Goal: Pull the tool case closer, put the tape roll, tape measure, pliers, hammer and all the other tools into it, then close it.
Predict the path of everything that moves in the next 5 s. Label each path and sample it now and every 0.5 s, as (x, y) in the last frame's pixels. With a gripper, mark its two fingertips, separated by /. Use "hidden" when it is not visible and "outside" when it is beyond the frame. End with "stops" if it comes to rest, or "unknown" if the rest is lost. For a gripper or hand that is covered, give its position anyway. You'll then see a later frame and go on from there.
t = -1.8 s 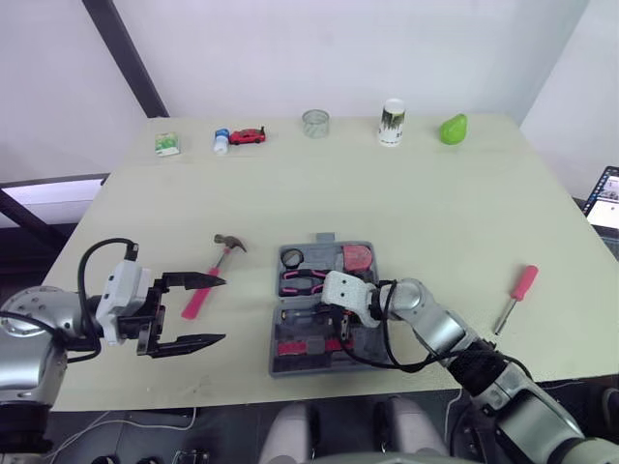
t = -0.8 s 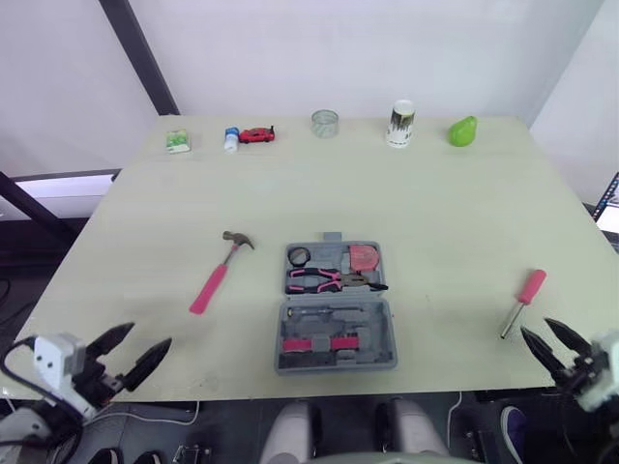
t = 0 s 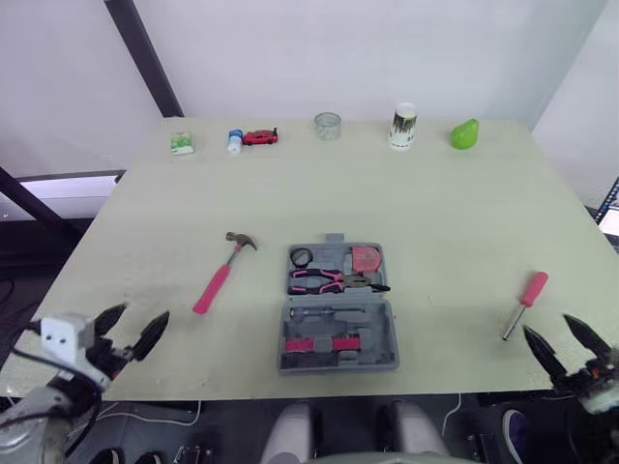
hammer with pink handle: (224, 272) (224, 272) (229, 269) (233, 268) (235, 269) (240, 267) (246, 263) (309, 293) (335, 316) (341, 320) (342, 321)
screwdriver with pink handle: (527, 303) (528, 303) (535, 306) stops
left gripper: (127, 304)/(169, 310) (169, 262)/(209, 268) (207, 252)/(242, 259) (224, 244)/(257, 250) (243, 245)/(254, 247) (258, 244)/(263, 247) (272, 242)/(277, 247) (337, 283)/(340, 290) (368, 315)/(372, 321) (371, 322)/(375, 329) (373, 322)/(375, 332)
right gripper: (523, 325)/(563, 314) (452, 324)/(469, 280) (429, 310)/(442, 261) (424, 304)/(439, 257) (423, 302)/(439, 255) (424, 303)/(440, 256) (425, 305)/(441, 258) (445, 326)/(456, 276) (448, 335)/(461, 285) (447, 339)/(461, 288) (448, 340)/(461, 290)

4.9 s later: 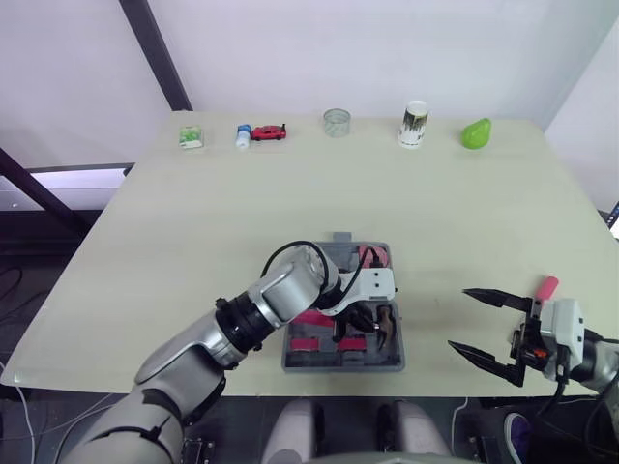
left gripper: (371, 323)/(375, 330) (379, 320)/(375, 341) (374, 307)/(372, 329) (392, 277)/(393, 298) (369, 290)/(370, 302) (342, 311)/(344, 314) (347, 322)/(348, 326) (348, 326)/(349, 329) (338, 316)/(339, 320) (309, 287)/(310, 290) (281, 261)/(285, 267)
right gripper: (448, 341)/(461, 291) (447, 337)/(461, 287) (445, 334)/(459, 283) (443, 334)/(457, 283) (442, 331)/(456, 281) (442, 329)/(456, 279) (443, 333)/(458, 282) (444, 348)/(453, 293) (453, 347)/(463, 295) (474, 324)/(494, 284) (494, 304)/(520, 277)

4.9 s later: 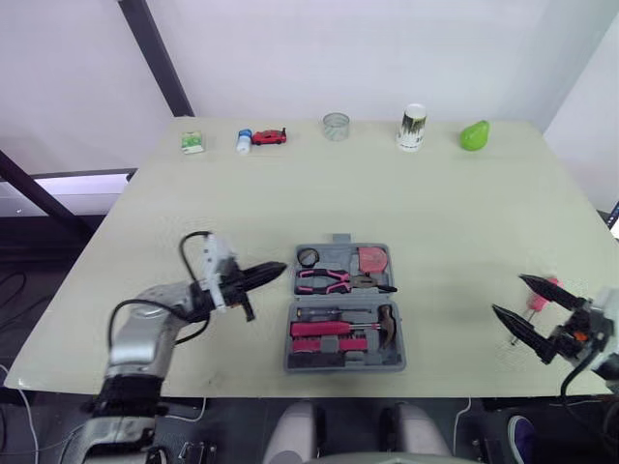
screwdriver with pink handle: (536, 308) (536, 308) (537, 307) (538, 306) (533, 304) (531, 300) (518, 293) (474, 295) (426, 318) (377, 341) (341, 357)
left gripper: (285, 263)/(287, 267) (265, 253)/(275, 267) (245, 244)/(262, 267) (225, 234)/(250, 267) (273, 249)/(282, 300) (310, 261)/(308, 325) (304, 267)/(301, 330) (291, 282)/(285, 345) (273, 294)/(265, 357) (256, 307)/(244, 370) (245, 317)/(231, 379)
right gripper: (491, 305)/(518, 276) (504, 300)/(525, 284) (517, 294)/(531, 293) (530, 288)/(538, 302) (523, 294)/(536, 304) (520, 299)/(535, 304) (512, 297)/(519, 295) (469, 299)/(474, 291) (420, 322)/(424, 314) (372, 344)/(373, 338) (338, 360)/(338, 354)

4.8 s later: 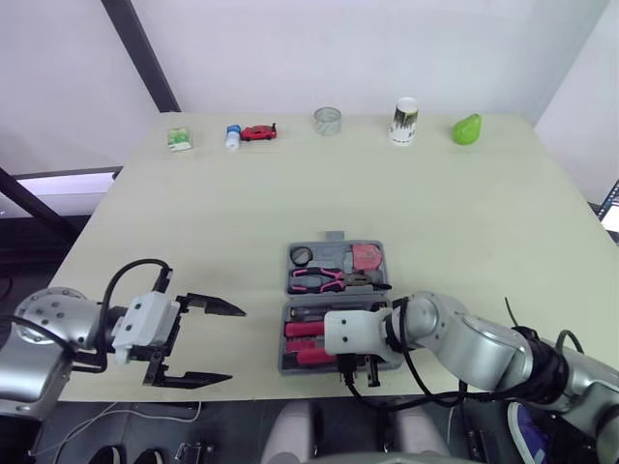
screwdriver with pink handle: (348, 355) (334, 360) stops
left gripper: (246, 314)/(232, 377) (244, 319)/(229, 381) (244, 316)/(230, 379) (245, 311)/(232, 374) (251, 310)/(238, 371) (258, 305)/(248, 364) (221, 279)/(237, 317) (186, 285)/(213, 311) (175, 298)/(203, 314) (246, 298)/(251, 303) (267, 295)/(267, 298)
right gripper: (342, 358)/(342, 352) (333, 363)/(333, 356) (322, 365)/(322, 349) (296, 365)/(298, 331) (310, 363)/(311, 353) (325, 339)/(325, 334) (426, 298)/(428, 294) (480, 316)/(498, 304) (494, 337)/(522, 320) (416, 307)/(422, 301) (392, 301)/(393, 298)

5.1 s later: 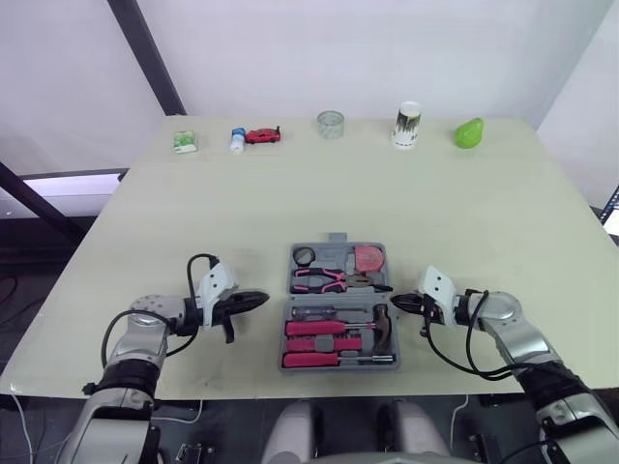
hammer with pink handle: (339, 327) (339, 327) (339, 327) (340, 328) (345, 333) (351, 338) (353, 342) stops
screwdriver with pink handle: (336, 360) (336, 360) (336, 360) (337, 361) (341, 366) (346, 372) (349, 376) (350, 379) stops
grey tool case: (339, 308) (339, 308) (339, 308) (341, 309) (347, 314) (353, 318) (354, 320) (354, 322) stops
left gripper: (269, 295)/(269, 298) (278, 296)/(278, 298) (287, 297)/(287, 299) (295, 298)/(295, 300) (301, 301)/(301, 303) (308, 304)/(308, 305) (307, 308)/(307, 311) (307, 311)/(307, 313) (308, 312)/(308, 315) (308, 312)/(308, 315) (312, 320)/(312, 324)
right gripper: (390, 301)/(391, 298) (387, 300)/(388, 297) (385, 300)/(385, 297) (384, 301)/(384, 298) (390, 307)/(390, 304) (397, 312)/(397, 309) (397, 313)/(397, 310) (398, 315)/(398, 312) (399, 316)/(399, 313) (399, 318)/(399, 315) (404, 302)/(408, 295)

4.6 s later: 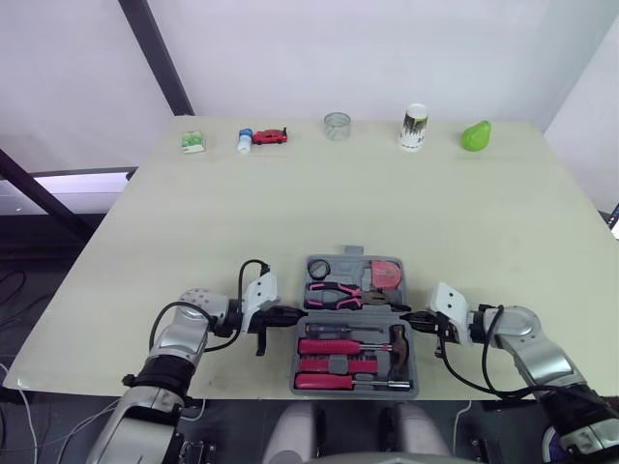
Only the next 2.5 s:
left gripper: (308, 312)/(308, 315) (314, 322)/(314, 326) (320, 332)/(320, 337) (325, 342)/(325, 347) (329, 352)/(329, 357) (334, 362)/(334, 367)
right gripper: (399, 318)/(399, 315) (405, 297)/(410, 291) (410, 277)/(420, 266) (403, 266)/(414, 255) (388, 261)/(395, 253) (373, 256)/(377, 252)

